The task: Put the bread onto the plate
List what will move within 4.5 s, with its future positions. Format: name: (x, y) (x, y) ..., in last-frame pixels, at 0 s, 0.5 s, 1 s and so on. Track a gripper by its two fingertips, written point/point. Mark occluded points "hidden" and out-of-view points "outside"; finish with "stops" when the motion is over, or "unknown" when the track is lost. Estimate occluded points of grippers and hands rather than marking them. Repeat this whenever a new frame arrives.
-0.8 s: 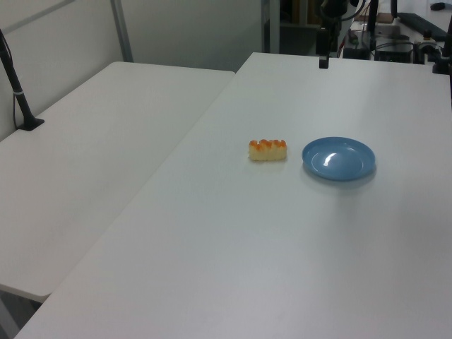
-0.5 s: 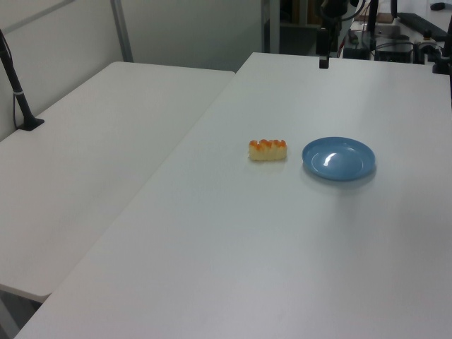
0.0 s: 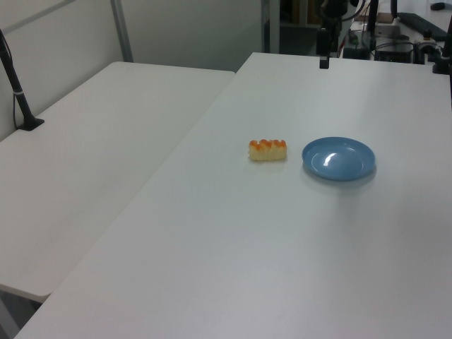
golden bread loaf: (268, 150) (268, 150) (268, 150) (267, 150) (278, 132) (309, 127) (336, 143) (338, 152) (339, 156) (339, 156)
gripper: (333, 53)/(325, 69) (314, 70)/(308, 86) (279, 133)/(273, 150) (272, 146)/(267, 158) (269, 133)/(268, 136) (314, 127)/(313, 130) (339, 145)/(339, 149) (340, 147)/(339, 159) (334, 120)/(332, 138) (326, 76)/(319, 93)

